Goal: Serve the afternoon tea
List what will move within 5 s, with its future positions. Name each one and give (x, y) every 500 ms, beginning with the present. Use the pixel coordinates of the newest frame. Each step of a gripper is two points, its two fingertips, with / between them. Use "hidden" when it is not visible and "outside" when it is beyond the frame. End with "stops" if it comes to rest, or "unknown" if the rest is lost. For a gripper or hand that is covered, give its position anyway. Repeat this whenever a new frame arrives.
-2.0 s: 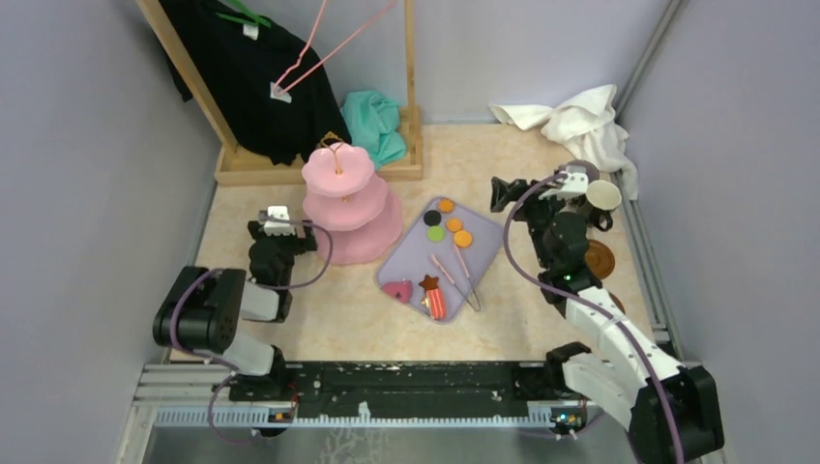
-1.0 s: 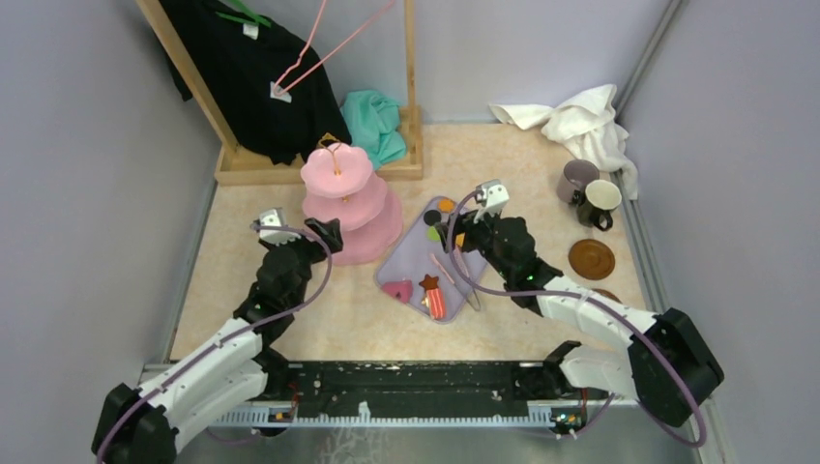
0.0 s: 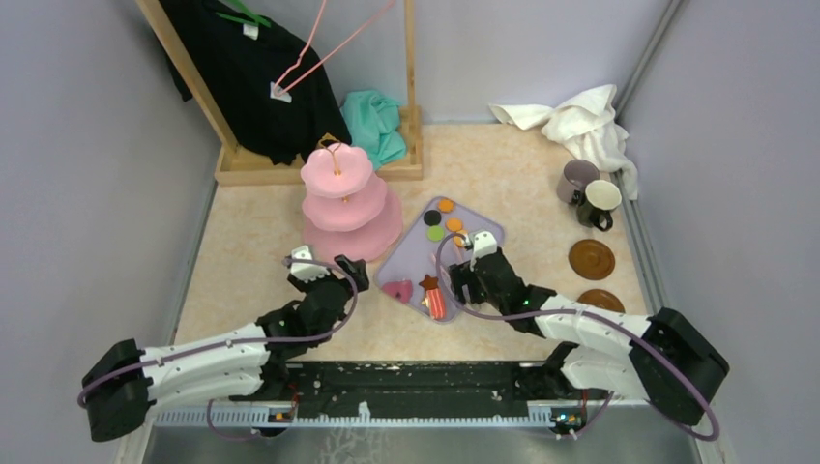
pink tongs: (460, 278) (459, 278) (456, 278) (455, 278) (453, 283) (449, 297) (445, 310) (442, 320) stops
robot's left gripper: (331, 271)/(362, 260) (326, 276)/(352, 261) (323, 280)/(347, 263) (322, 282)/(345, 264) (321, 283)/(344, 265) (320, 283)/(344, 265) (318, 281)/(340, 263) stops
robot's right gripper: (452, 285)/(480, 274) (456, 288)/(479, 279) (456, 290)/(474, 281) (459, 289)/(470, 283) (457, 285)/(465, 282) (455, 290)/(462, 287) (448, 326)/(454, 322) (450, 341)/(460, 337) stops

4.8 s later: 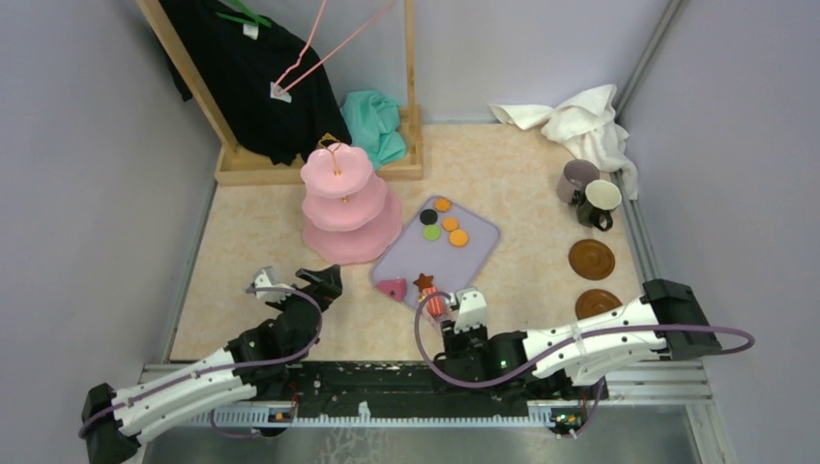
pink tongs: (443, 320) (441, 319) (424, 306) (407, 293) (389, 280) (363, 266) (344, 257) (342, 247) (342, 241) hidden hidden
red striped cake slice: (434, 304) (428, 300) (410, 286) (392, 273) (373, 260) (348, 252) (328, 243) (326, 234) (331, 228) hidden hidden
robot's left gripper: (315, 283)/(336, 265) (314, 284)/(335, 267) (299, 283)/(320, 263) (287, 279)/(304, 255) (283, 279)/(299, 253) (282, 279)/(296, 253) (282, 280)/(295, 253) stops
robot's right gripper: (446, 339)/(460, 335) (444, 336)/(453, 333) (434, 332)/(443, 328) (425, 323)/(434, 319) (396, 295)/(404, 291) (366, 275)/(373, 270) (347, 267)/(354, 263) (340, 252)/(347, 248) (340, 248)/(347, 244) (337, 241)/(344, 238) (336, 241)/(346, 237)

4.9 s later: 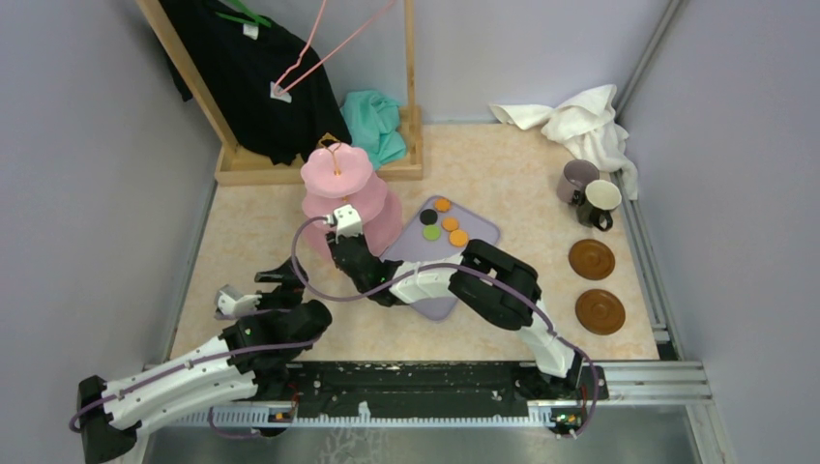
pink tongs: hidden hidden hidden hidden (401, 261) (412, 278) (423, 298) (427, 310) (424, 308) (418, 307) (414, 304)
robot's right gripper: (336, 241)/(347, 237) (345, 251)/(355, 246) (353, 256)/(362, 251) (357, 259)/(366, 254) (391, 265)/(400, 260) (427, 292)/(436, 286) (431, 306)/(441, 300) (430, 309)/(439, 304) (433, 322)/(442, 317) (428, 323)/(437, 318) (425, 321)/(433, 317)

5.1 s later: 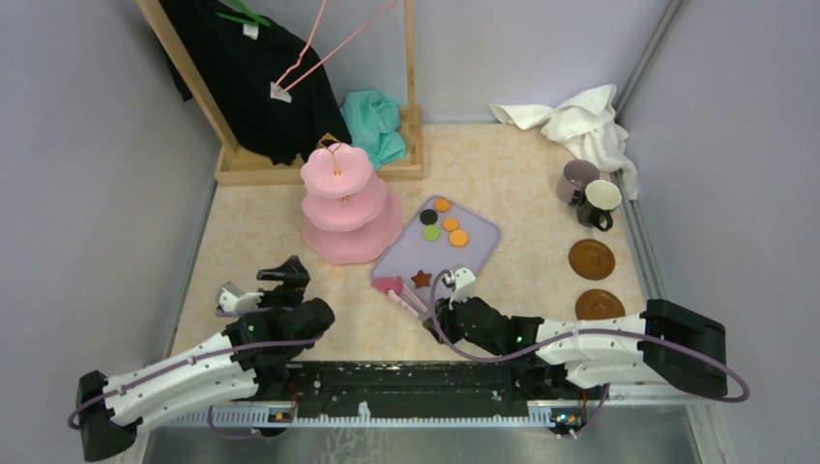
pink tongs: (413, 304) (409, 299) (404, 288) (403, 270) (401, 252) (399, 239) (400, 226) stops
pink cake wedge: (388, 285) (383, 279) (377, 271) (379, 250) (381, 230) (382, 218) (383, 209) stops
robot's right gripper: (425, 321)/(432, 317) (423, 314)/(430, 310) (417, 304)/(423, 300) (416, 280)/(423, 277) (411, 266)/(418, 263) (408, 251)/(414, 249) (407, 237)/(413, 236) stops

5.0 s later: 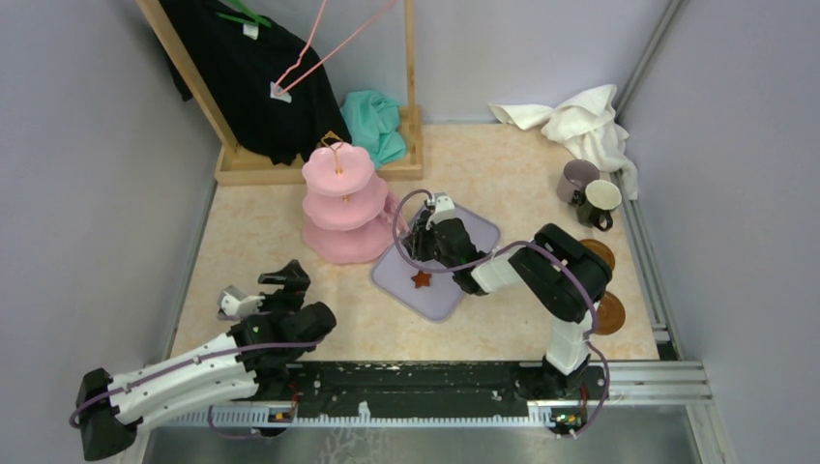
pink tongs: (401, 223) (401, 226) (400, 230) (400, 234) (410, 251) (428, 277) (433, 295) (438, 310) (436, 309) (431, 304) (429, 300)
robot's right gripper: (404, 239)/(412, 237) (404, 240)/(412, 238) (405, 244)/(413, 241) (405, 248)/(413, 245) (421, 260)/(429, 257) (439, 295)/(447, 292) (447, 313)/(456, 309) (447, 322)/(457, 319) (446, 325)/(457, 321) (437, 323)/(449, 319) (430, 320)/(444, 316)

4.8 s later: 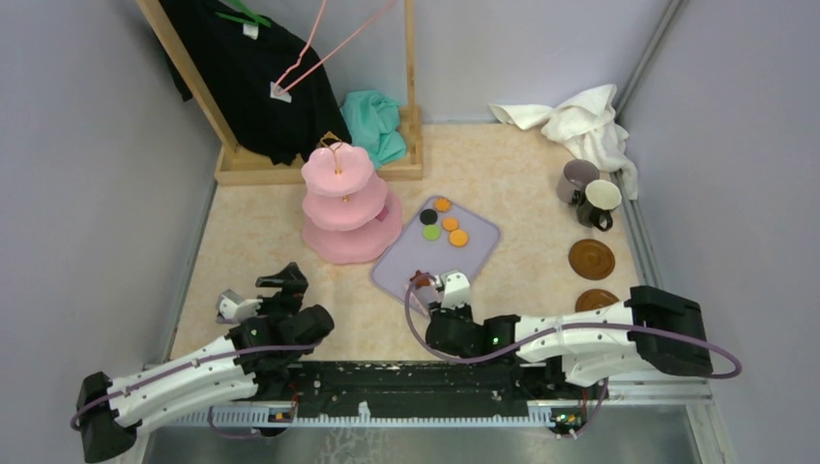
robot's right gripper: (433, 321)/(446, 317) (430, 319)/(444, 314) (427, 321)/(448, 314) (426, 326)/(445, 319) (428, 329)/(442, 323) (430, 327)/(443, 321) (434, 321)/(447, 316) (430, 314)/(443, 308) (431, 313)/(439, 309) (428, 309)/(434, 306) (422, 304)/(428, 301)

